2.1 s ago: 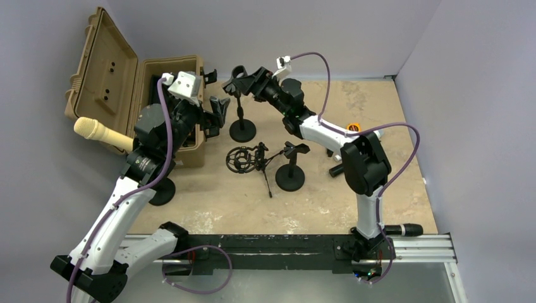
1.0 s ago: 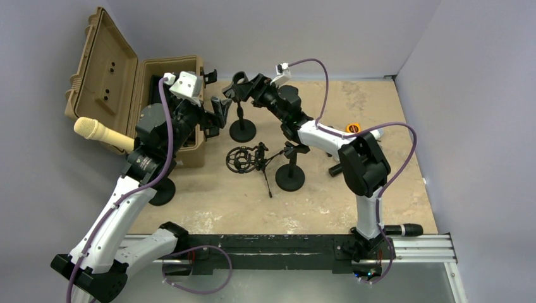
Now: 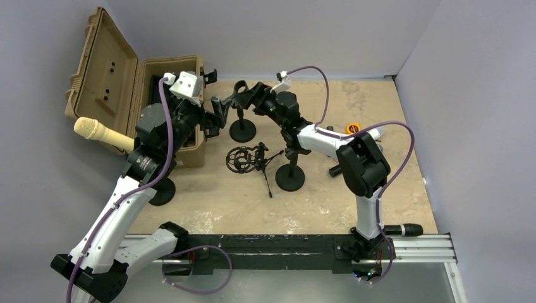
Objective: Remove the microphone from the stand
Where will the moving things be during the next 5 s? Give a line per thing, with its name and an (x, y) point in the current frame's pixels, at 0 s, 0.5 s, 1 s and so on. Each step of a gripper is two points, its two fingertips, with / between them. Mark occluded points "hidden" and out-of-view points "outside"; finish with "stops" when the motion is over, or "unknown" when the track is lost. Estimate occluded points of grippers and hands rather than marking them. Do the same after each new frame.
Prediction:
cream microphone: (116, 139) (116, 139) (116, 139) (116, 139) (116, 139) (116, 139) (116, 139) (115, 140) (113, 135) (98, 119) (140, 109)
robot's left gripper: (201, 88)/(230, 99) (202, 88)/(230, 99) (203, 88)/(232, 100) (197, 94)/(228, 101) (136, 151)/(168, 142) (107, 158)/(136, 134) (109, 161)/(130, 138) (110, 156)/(124, 140) (111, 142)/(119, 134) (88, 121)/(98, 111) (132, 101)/(144, 98)
robot's right gripper: (238, 96)/(252, 100) (229, 82)/(248, 84) (257, 85)/(280, 83) (289, 96)/(313, 93) (286, 103)/(309, 99) (287, 105)/(309, 100) (287, 106)/(310, 100) (285, 106)/(308, 101) (285, 107)/(308, 102) (285, 107)/(308, 102) (282, 110)/(304, 106)

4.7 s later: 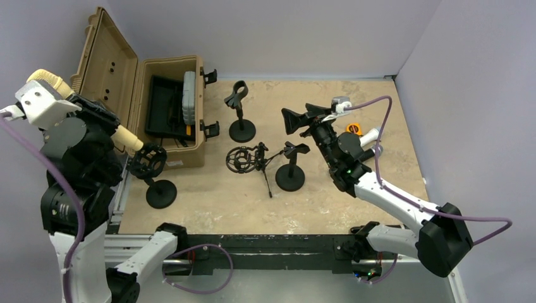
cream microphone: (88, 111) (175, 107) (226, 120) (227, 134) (231, 130) (234, 125) (297, 100) (354, 107) (361, 144) (370, 157) (376, 167)
robot's left gripper: (86, 109)/(97, 100) (179, 101)/(189, 101) (235, 118)/(240, 121) (236, 132)/(240, 137) (234, 132)/(238, 137) (229, 128)/(241, 142) (212, 127)/(232, 139) (209, 128)/(230, 139) (210, 129)/(231, 139) (209, 130)/(231, 141) (208, 132)/(230, 144)
robot's right gripper: (283, 108)/(306, 103) (281, 108)/(304, 103) (257, 142)/(267, 121) (230, 161)/(234, 144) (219, 156)/(221, 149) (220, 152)/(222, 147) (267, 105)/(273, 104) (347, 105)/(351, 111) (350, 149)/(353, 155) (359, 158)/(362, 165) (367, 169)/(370, 175)

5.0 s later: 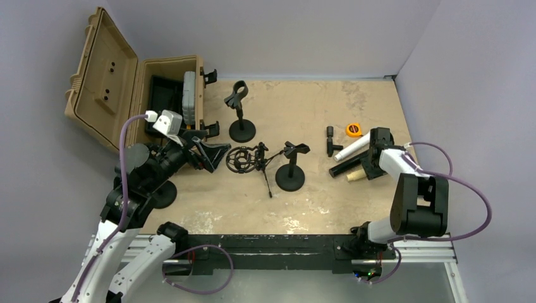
robot's left gripper: (208, 132)/(230, 144) (207, 131)/(230, 142) (207, 131)/(230, 142) (205, 129)/(229, 140) (181, 130)/(210, 136) (143, 126)/(178, 124) (94, 161)/(128, 142) (103, 173)/(127, 154) (113, 175)/(129, 158) (120, 177)/(131, 163) (118, 179)/(130, 161)
robot's right gripper: (366, 169)/(369, 175) (364, 163)/(369, 174) (366, 152)/(375, 170) (353, 100)/(370, 114) (327, 107)/(345, 107) (311, 111)/(331, 107) (305, 112)/(326, 107) (300, 115)/(321, 109) stops

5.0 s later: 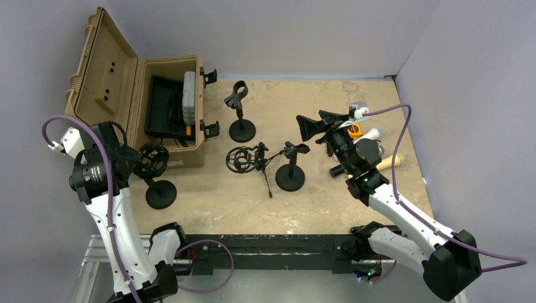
robot's left gripper: (117, 179)/(130, 160) (112, 187)/(127, 158) (117, 175)/(123, 162) (124, 163)/(129, 154) (127, 162)/(131, 154) (128, 161)/(131, 155) (132, 169)/(134, 165) (135, 178)/(138, 171) (124, 164)/(140, 145) (189, 117)/(210, 114) (214, 110)/(234, 126)
robot's right gripper: (298, 115)/(319, 110) (290, 122)/(311, 118) (281, 103)/(303, 101) (276, 109)/(297, 108) (273, 115)/(293, 113) (272, 115)/(292, 113) (271, 115)/(292, 114) (271, 116)/(291, 114) (273, 113)/(293, 110) (296, 96)/(321, 94) (356, 89)/(383, 88)

